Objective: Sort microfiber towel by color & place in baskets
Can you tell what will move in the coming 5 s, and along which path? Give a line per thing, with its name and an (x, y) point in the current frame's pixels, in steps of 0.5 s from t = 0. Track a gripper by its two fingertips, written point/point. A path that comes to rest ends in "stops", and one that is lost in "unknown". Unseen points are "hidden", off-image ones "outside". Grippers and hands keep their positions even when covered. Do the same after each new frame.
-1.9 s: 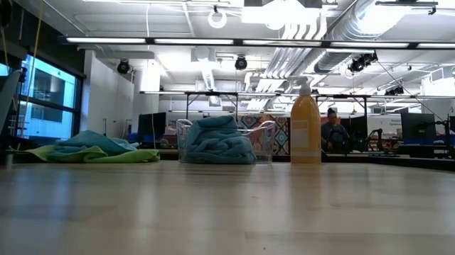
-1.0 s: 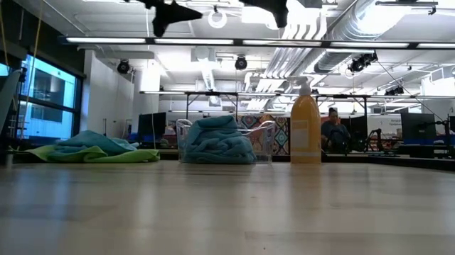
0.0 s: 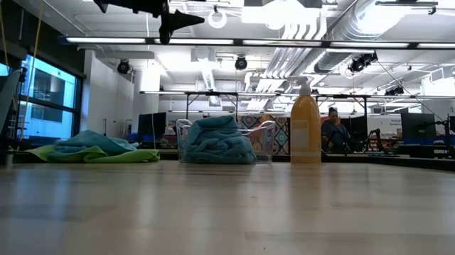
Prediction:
blue microfiber towel: hidden hidden hidden hidden hidden (214, 67) (219, 57) (214, 88) (230, 109) (224, 117) (223, 126)
robot's left gripper: (204, 21)/(206, 2) (204, 19)/(205, 0) (205, 14)/outside outside outside outside outside outside outside outside outside
robot's right gripper: outside outside outside outside (358, 11)/(358, 11) (226, 15)/(226, 15) (230, 16)/(230, 16) (225, 62)/(225, 62) (243, 88)/(243, 88) (223, 103)/(223, 103) (228, 140)/(228, 140)

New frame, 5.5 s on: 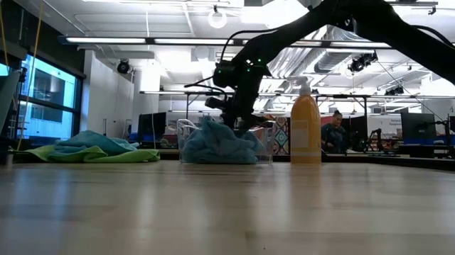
blue microfiber towel: (223, 135) (223, 134) (225, 125) (224, 123) (224, 125) (223, 130) (221, 137) (221, 134) stops
robot's left gripper: outside outside outside outside outside outside outside outside outside (178, 33)/(185, 19) (104, 94)/(112, 97)
robot's right gripper: (229, 144)/(234, 146) (223, 134)/(237, 139) (222, 104)/(235, 110) (219, 97)/(231, 104) (228, 102)/(241, 106) (219, 127)/(233, 129) (217, 137)/(231, 140) (212, 85)/(225, 92) (242, 53)/(253, 58) (291, 65)/(301, 71) (289, 56)/(297, 70)

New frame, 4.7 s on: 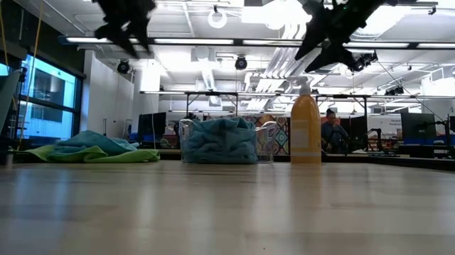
blue microfiber towel: (93, 144) (93, 144) (93, 144) (93, 144) (93, 144) (114, 121) (141, 93) (176, 68) (218, 58) (237, 82) (227, 87)
robot's left gripper: (142, 59)/(152, 54) (104, 109)/(109, 113) (99, 128)/(98, 132) (96, 133)/(93, 138) (93, 133)/(90, 136) (84, 121)/(84, 121) (130, 64)/(130, 64) outside (226, 3)/(226, 3) (234, 26)/(234, 26) (219, 29)/(219, 29)
robot's right gripper: (295, 61)/(305, 72) (287, 58)/(296, 72) (286, 58)/(295, 72) (287, 60)/(296, 73) (287, 60)/(296, 73) (287, 61)/(296, 73) (286, 59)/(294, 71) (279, 49)/(287, 62) (278, 45)/(285, 58) (279, 42)/(286, 55) (288, 37)/(295, 49)

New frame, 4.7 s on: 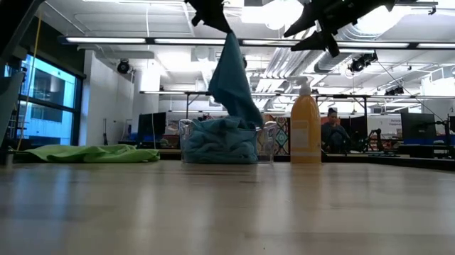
blue microfiber towel: (234, 88) (223, 86) (213, 102) (218, 110) (221, 116) (221, 120) (221, 123) (220, 124) (219, 123) stops
clear plastic basket with blue towels: (227, 142) (227, 142) (227, 142) (227, 142) (227, 142) (227, 142) (225, 142) (220, 142) stops
robot's left gripper: (229, 32)/(229, 32) (217, 30)/(217, 30) (187, 44)/(187, 44) (227, 55)/(227, 55) (235, 99)/(235, 99) (229, 112)/(229, 112) (223, 124)/(223, 124) (219, 150)/(219, 150) (220, 142)/(223, 141) (218, 113)/(226, 109) (203, 66)/(210, 61)

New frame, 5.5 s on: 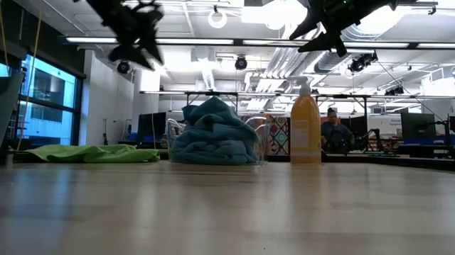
green microfiber towel: (91, 154) (91, 154) (91, 154) (91, 154) (90, 154) (116, 118) (154, 37) (112, 20) (164, 7) hidden hidden
robot's left gripper: (158, 70)/(166, 64) (107, 120)/(115, 120) (96, 149)/(105, 151) (86, 160)/(96, 162) (95, 160)/(96, 160) (130, 69)/(130, 69) outside outside outside outside outside
robot's right gripper: (289, 40)/(297, 52) (288, 35)/(296, 47) (288, 36)/(296, 48) (288, 36)/(296, 48) (288, 36)/(296, 48) (287, 34)/(295, 47) (283, 13)/(287, 30) (280, 10)/(284, 29) outside/(282, 13) stops

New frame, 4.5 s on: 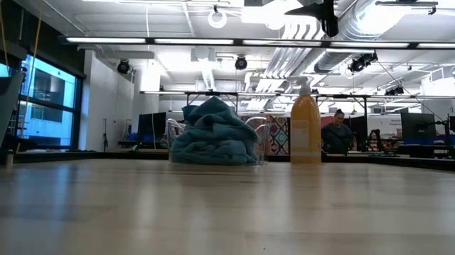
robot's right gripper: outside/(283, 14) outside/(283, 14) outside/(284, 15) outside/(284, 16) outside/(284, 17) (280, 1)/(286, 22) stops

